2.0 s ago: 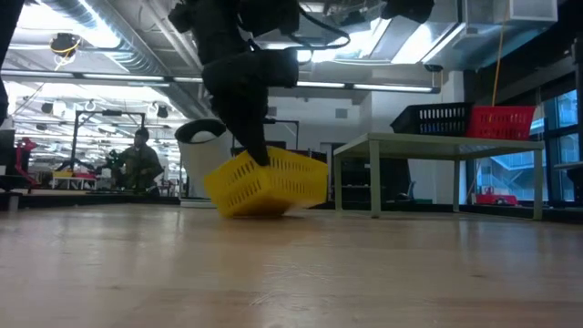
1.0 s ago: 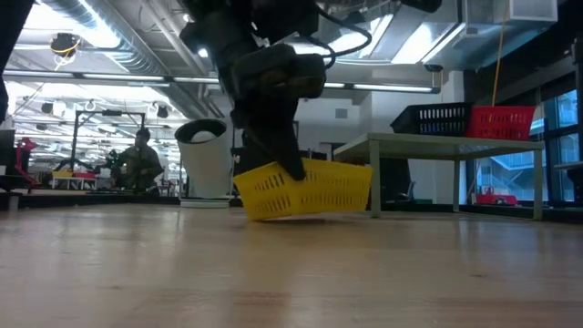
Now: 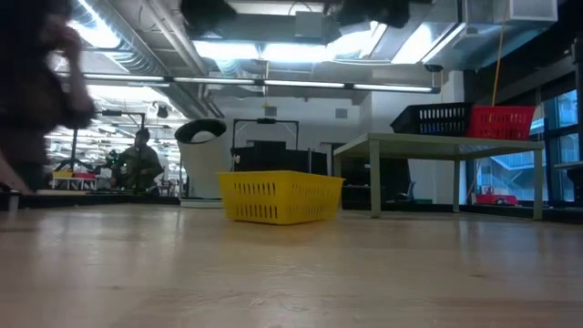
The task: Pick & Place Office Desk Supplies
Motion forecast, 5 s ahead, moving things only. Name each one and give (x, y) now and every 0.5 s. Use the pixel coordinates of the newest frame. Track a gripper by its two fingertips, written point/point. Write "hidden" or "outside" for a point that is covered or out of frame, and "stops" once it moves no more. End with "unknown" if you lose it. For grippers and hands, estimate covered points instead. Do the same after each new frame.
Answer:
yellow plastic basket: (280, 196) (280, 196) (280, 196) (273, 194) (266, 193) (262, 192) (268, 177) (275, 140) (287, 103) (318, 66) (333, 74)
robot's left gripper: (239, 34)/(237, 8) (196, 14)/outside (194, 11)/outside outside outside outside (170, 7)/outside (163, 12)/outside (162, 14)/outside (163, 17)/outside (164, 19)/outside
robot's right gripper: outside/(343, 20) (273, 79)/(289, 98) (257, 140)/(273, 151) (252, 176)/(263, 183) (258, 208)/(265, 211) (262, 211)/(262, 211) (271, 171)/(271, 171) (278, 135)/(278, 135) (292, 83)/(292, 83) (326, 52)/(326, 52) (349, 68)/(349, 68)

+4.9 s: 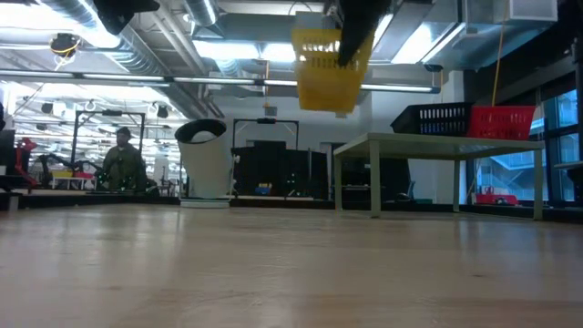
yellow plastic basket: (331, 70) (344, 88) (355, 102) (362, 109) (369, 113) (375, 114) (376, 113) (378, 113) (383, 118) stops
robot's left gripper: (163, 18)/outside (165, 23)/(163, 4) (166, 28)/(166, 11) (167, 32)/(168, 16) (167, 32)/(168, 16) (167, 32)/(168, 15) (166, 32)/(169, 15) (167, 31)/(169, 14) (167, 31)/(169, 14) (167, 31)/(169, 14) (170, 22)/(172, 4)
robot's right gripper: (341, 63)/(341, 63) (363, 83)/(363, 83) (369, 97)/(369, 97) (373, 96)/(373, 96) (380, 112)/(380, 112) (395, 111)/(395, 111) (392, 110)/(392, 110) (392, 109)/(391, 111) (397, 107)/(395, 112) (400, 99)/(399, 108) (386, 64)/(385, 75)

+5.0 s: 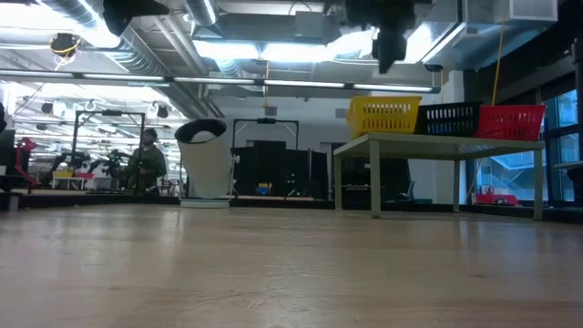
robot's left gripper: (170, 22)/(172, 4) outside (134, 9)/outside (146, 50)/(145, 30) (143, 49)/(143, 37) (139, 62)/(141, 51) (136, 70)/(139, 60) (136, 70)/(138, 60) (136, 70)/(139, 60) stops
robot's right gripper: (386, 64)/(385, 75) outside outside/(383, 10) (393, 0)/(389, 21) (404, 53)/(398, 69) (383, 66)/(377, 81) (382, 63)/(379, 75) (373, 90)/(373, 99) (378, 39)/(377, 49) (432, 31)/(429, 41) (477, 31)/(471, 43)

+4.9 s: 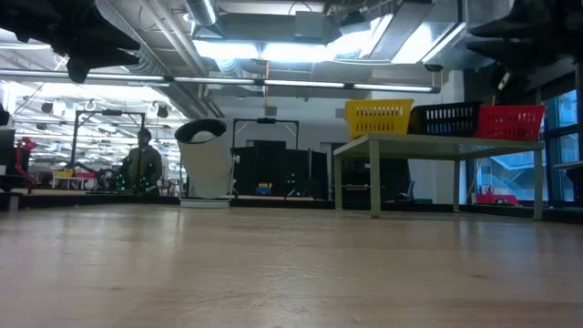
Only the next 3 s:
robot's left gripper: (138, 67)/(141, 56) (137, 65)/(139, 56) (141, 76)/(142, 63) (150, 103)/(149, 93) stops
robot's right gripper: (470, 33)/(465, 45) (482, 48)/(475, 60) (477, 73)/(471, 83) (485, 66)/(477, 77) (495, 59)/(485, 71) stops

